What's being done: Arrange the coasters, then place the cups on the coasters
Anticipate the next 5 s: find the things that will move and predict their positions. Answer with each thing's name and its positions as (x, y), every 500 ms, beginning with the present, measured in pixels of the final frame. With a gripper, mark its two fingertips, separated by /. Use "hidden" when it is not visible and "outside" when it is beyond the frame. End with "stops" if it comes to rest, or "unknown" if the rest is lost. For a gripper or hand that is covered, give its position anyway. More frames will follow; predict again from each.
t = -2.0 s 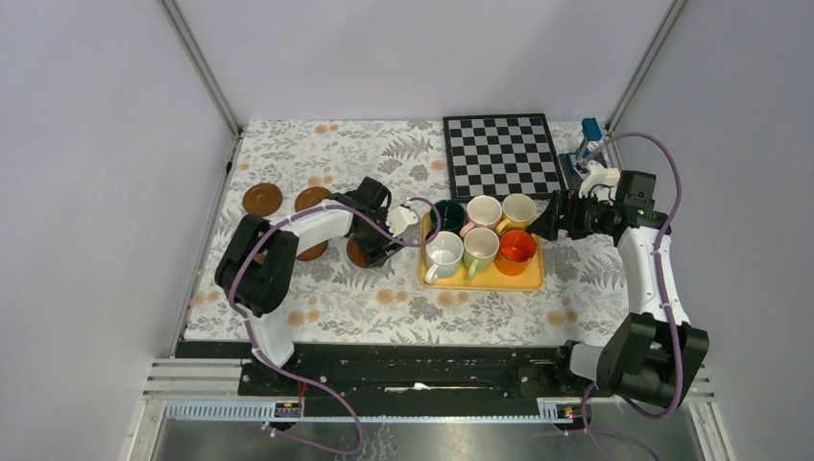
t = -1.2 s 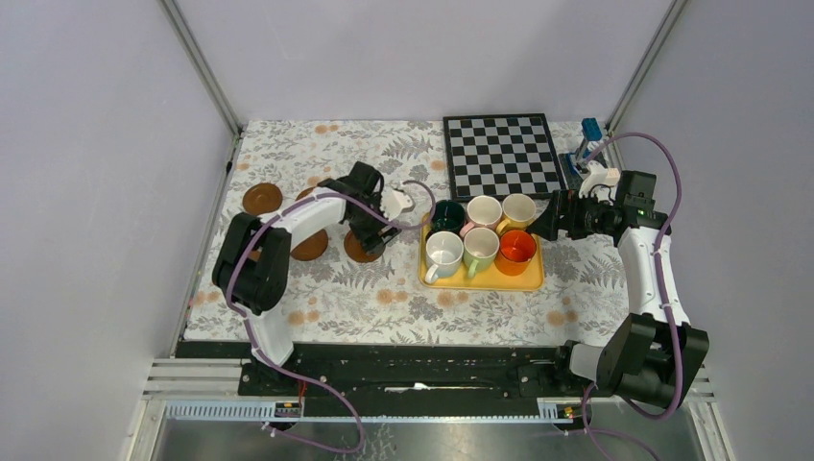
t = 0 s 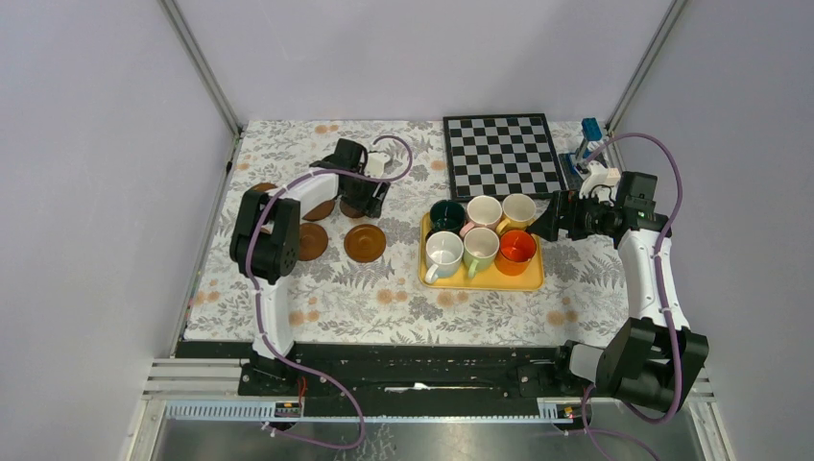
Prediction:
white and light blue mug: (443, 255) (443, 255) (443, 255) (443, 255) (443, 255) (443, 255) (443, 255) (443, 255) (444, 255) (440, 255) (412, 244)
robot's left gripper: (364, 206)/(380, 215) (376, 205)/(391, 215) (383, 204)/(397, 213) (378, 188)/(400, 202) (302, 193)/(333, 201) (313, 216)/(342, 230) (404, 254)/(423, 281) (421, 262)/(442, 279) (428, 263)/(437, 270) (424, 270)/(427, 273) (399, 254)/(403, 257)
robot's right gripper: (530, 228)/(555, 223) (530, 228)/(555, 223) (530, 228)/(555, 223) (530, 228)/(555, 224) (532, 218)/(557, 213) (516, 219)/(542, 210) (536, 207)/(565, 203) (542, 208)/(575, 208) (541, 209)/(573, 209) (538, 212)/(569, 210) (535, 216)/(564, 213)

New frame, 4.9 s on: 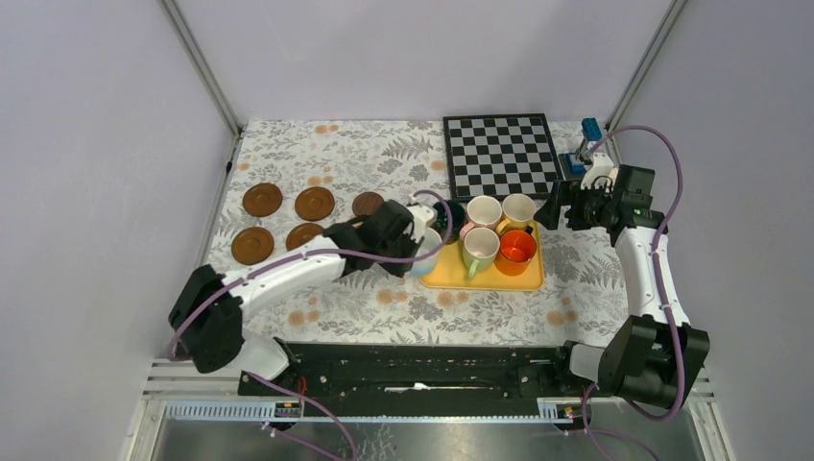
white and light blue mug: (424, 252) (336, 189) (288, 181) (265, 183) (259, 184) stops
robot's left gripper: (406, 262)/(410, 265) (331, 205)/(336, 206) (278, 198)/(283, 198) (258, 197)/(262, 197) (251, 196)/(255, 197) (248, 204)/(252, 205) (248, 202)/(252, 203) (236, 196)/(261, 202) (228, 168)/(262, 173) (278, 143)/(312, 151) (372, 198)/(399, 216)

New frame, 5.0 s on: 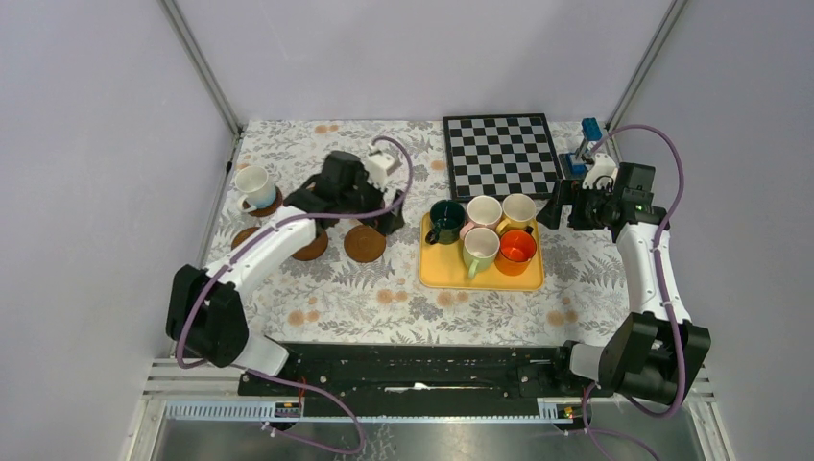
dark green mug: (445, 220) (445, 221) (446, 222) (447, 222) (444, 215) (415, 192) (351, 177) (314, 190) stops
robot's left gripper: (377, 204)/(404, 223) (418, 234)/(436, 250) (428, 232)/(439, 241) (433, 234)/(436, 237) (431, 230)/(435, 233) (412, 207)/(416, 210) (332, 195)/(337, 197) (301, 205)/(306, 206) (303, 213)/(307, 213) (302, 208)/(307, 209) (300, 204)/(309, 206)

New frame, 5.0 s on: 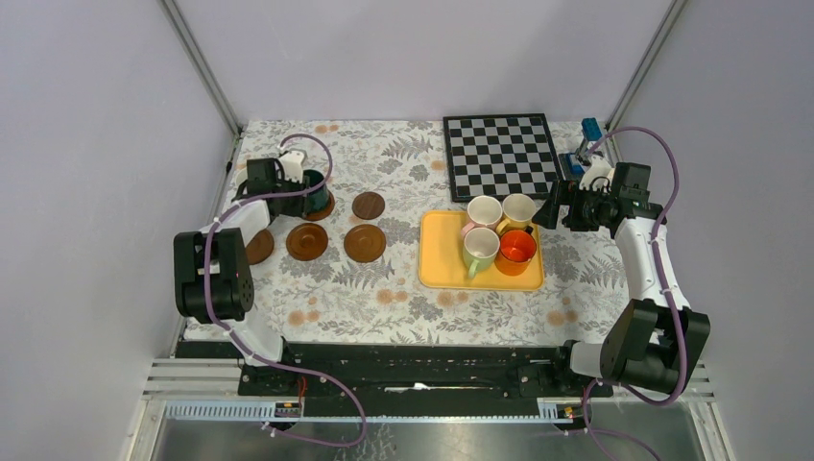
light green mug: (480, 250) (480, 250) (480, 250) (480, 250) (480, 250) (480, 249) (481, 248) (471, 248) (449, 240) (399, 216) (313, 215)
robot's left gripper: (300, 204)/(309, 206) (291, 197)/(312, 201) (305, 167)/(330, 177) (418, 226)/(437, 244) (452, 256)/(472, 273) (464, 256)/(483, 270) (466, 257)/(473, 263) (458, 259)/(462, 262) (438, 247)/(441, 250) (389, 220)/(392, 222) (300, 222)/(304, 222)

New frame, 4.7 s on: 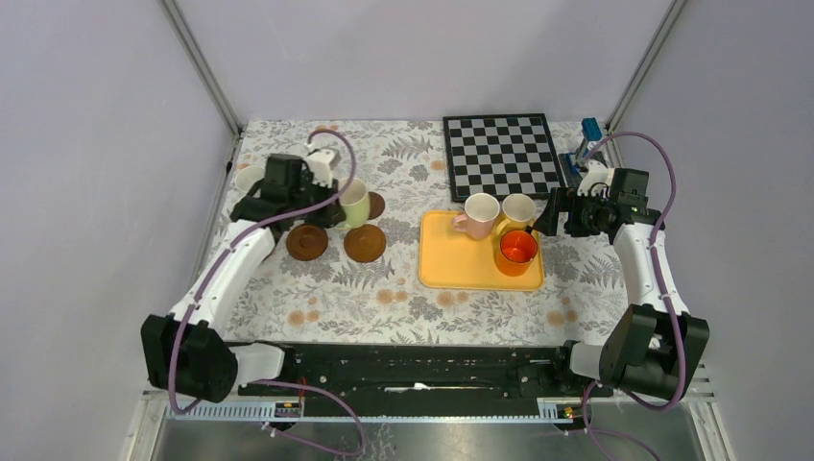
light green mug: (352, 204) (279, 225) (241, 240) (229, 239) (234, 233) (238, 232) stops
robot's left gripper: (341, 214)/(345, 215) (270, 237)/(274, 237) (233, 254)/(237, 254) (222, 253)/(226, 253) (224, 246)/(227, 247) (230, 242)/(234, 243) (232, 245)/(236, 246) (232, 246)/(238, 247) (221, 240)/(243, 247) (216, 219)/(250, 230) (299, 179)/(328, 199)

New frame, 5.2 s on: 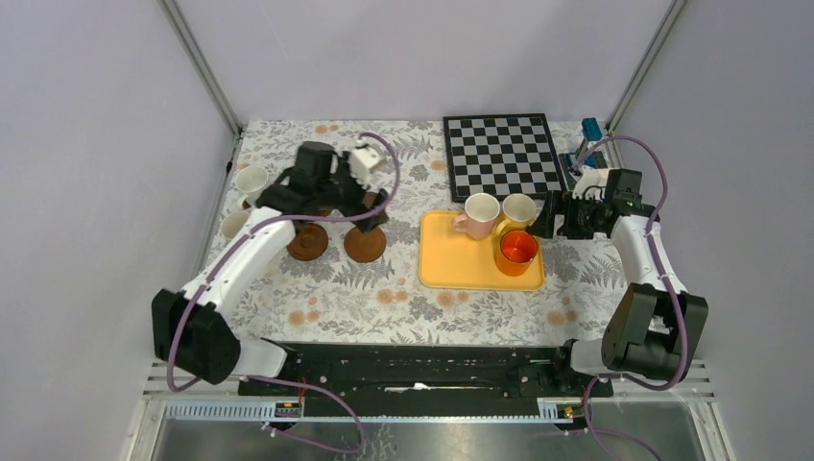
pink mug: (478, 215) (478, 215) (480, 216) (478, 213) (466, 202) (400, 176) (334, 206) (297, 226) stops
robot's left gripper: (363, 192)/(387, 217) (434, 212)/(447, 235) (460, 218)/(467, 231) (466, 224)/(468, 228) (452, 219)/(455, 223) (389, 187)/(392, 191) (298, 221)/(303, 223) (288, 246)/(292, 248) stops
robot's right gripper: (529, 230)/(556, 231) (534, 221)/(563, 220) (538, 221)/(569, 220) (538, 223)/(569, 222) (538, 223)/(568, 222) (536, 223)/(566, 222) stops

